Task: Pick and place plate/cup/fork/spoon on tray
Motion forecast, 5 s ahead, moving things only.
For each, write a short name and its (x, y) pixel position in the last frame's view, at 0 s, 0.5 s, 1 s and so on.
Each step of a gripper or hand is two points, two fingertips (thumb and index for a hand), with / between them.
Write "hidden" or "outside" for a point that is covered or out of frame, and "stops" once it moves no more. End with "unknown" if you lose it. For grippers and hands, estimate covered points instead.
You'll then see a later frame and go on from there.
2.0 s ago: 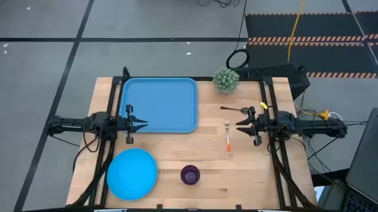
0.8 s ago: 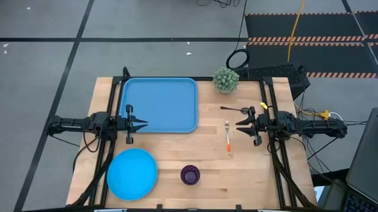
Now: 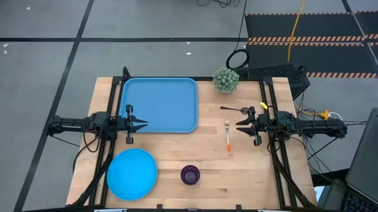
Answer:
robot's left gripper: (148, 123)/(148, 126) (147, 120)/(147, 122) (147, 121)/(146, 123) (148, 122)/(148, 124) (148, 120)/(148, 122) (148, 118)/(148, 120) (138, 109)/(138, 111) (141, 96)/(141, 98) (165, 98)/(166, 100) (171, 100)/(172, 103) (171, 99)/(171, 102)
robot's right gripper: (236, 130)/(235, 126) (237, 128)/(236, 125) (243, 124)/(241, 120) (245, 120)/(244, 117) (244, 120)/(243, 117) (245, 120)/(244, 117) (249, 113)/(247, 109) (201, 110)/(201, 106) (225, 106)/(228, 104) (231, 107)/(232, 104) (234, 112)/(234, 108)

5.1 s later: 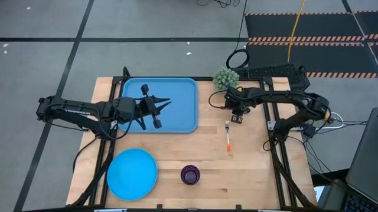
dark metal spoon: (236, 110) (236, 110) (236, 110) hidden (202, 111) (195, 107) (189, 107) (188, 107) (184, 107) (178, 106) (179, 105)
human hand: outside outside outside outside outside outside (186, 207)/(194, 203) (186, 206)/(192, 201) (185, 208)/(189, 203) (178, 205)/(181, 200) (178, 208)/(183, 197)
robot's left gripper: (171, 99)/(171, 102) (170, 99)/(171, 101) (170, 99)/(171, 102) (170, 99)/(171, 101) (168, 96)/(169, 98) (165, 98)/(166, 101) (167, 106)/(168, 109) stops
robot's right gripper: (233, 112)/(234, 108) (232, 112)/(233, 109) (234, 111)/(234, 111) (223, 111)/(223, 111) (199, 108)/(199, 108) (194, 104)/(194, 104) (187, 105)/(187, 105) (188, 107)/(188, 107) (184, 107)/(184, 107) (176, 105)/(176, 105) (175, 104)/(175, 104)

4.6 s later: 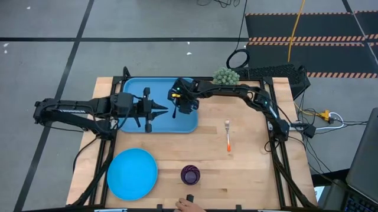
dark metal spoon: (176, 105) (180, 105) (186, 108) stops
human hand: (176, 204)/(180, 199) (178, 209)/(184, 197) (182, 210)/(188, 196) (179, 210)/(185, 196) (180, 210)/(187, 199) (182, 210)/(190, 201) outside outside outside outside outside
robot's left gripper: (168, 109)/(168, 111) (166, 108)/(166, 111) (165, 108)/(165, 111) (165, 108)/(165, 111) (165, 109)/(165, 111) (164, 109)/(164, 112) (164, 110)/(164, 112) (164, 112)/(164, 114) (163, 114)/(162, 116) stops
robot's right gripper: (175, 105)/(175, 105) (177, 105)/(177, 105) (185, 108)/(185, 108) (187, 108)/(187, 108) (186, 108)/(186, 107) (186, 106)/(184, 105) (180, 102)/(179, 100) (175, 101)/(177, 99) (182, 107)/(184, 105) stops

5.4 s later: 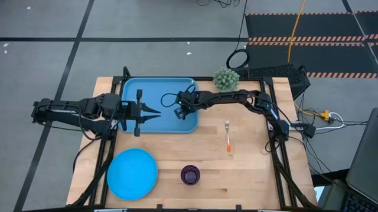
robot's right gripper: (184, 110)/(187, 108) (181, 108)/(184, 107) (174, 115)/(177, 113) (172, 117)/(174, 114) (177, 119)/(178, 116) (179, 120)/(180, 117) (180, 120)/(182, 117) (181, 116)/(183, 113) (183, 113)/(184, 110) (191, 103)/(194, 100) (188, 111)/(191, 109)

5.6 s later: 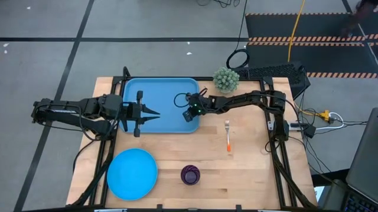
dark metal spoon: (190, 106) (190, 106) (190, 106) (190, 106) (190, 106) (190, 106) (190, 106) (194, 108) (200, 110) (209, 115) (212, 117)
blue rectangular tray: (160, 105) (160, 105) (160, 105) (160, 105) (160, 105) (160, 105) (160, 105) (164, 107) (170, 110) (179, 118) (183, 120)
robot's right gripper: (186, 111)/(189, 109) (187, 114)/(190, 113) (188, 116)/(190, 114) (188, 117)/(190, 115) (187, 116)/(189, 114) (200, 111)/(203, 109) (198, 113)/(202, 112) (198, 115)/(202, 114) (207, 121)/(211, 119) (218, 126)/(222, 123) (221, 130)/(225, 128)

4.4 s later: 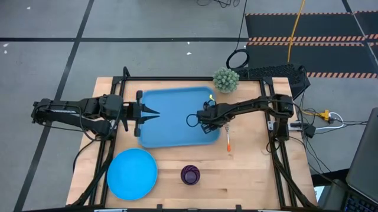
fork with orange handle: (228, 136) (228, 136) (228, 136) (228, 136) (228, 136) (228, 136) (228, 136) (236, 132) (224, 121) (212, 120) (211, 121)
robot's right gripper: (215, 125)/(219, 123) (221, 129)/(225, 127) (225, 130)/(229, 128) (232, 131)/(236, 129) (229, 135)/(234, 134) (226, 134)/(231, 134) (229, 135)/(232, 134) (239, 131)/(239, 131) (223, 119)/(223, 119) (207, 118)/(207, 118) (206, 121)/(206, 121)

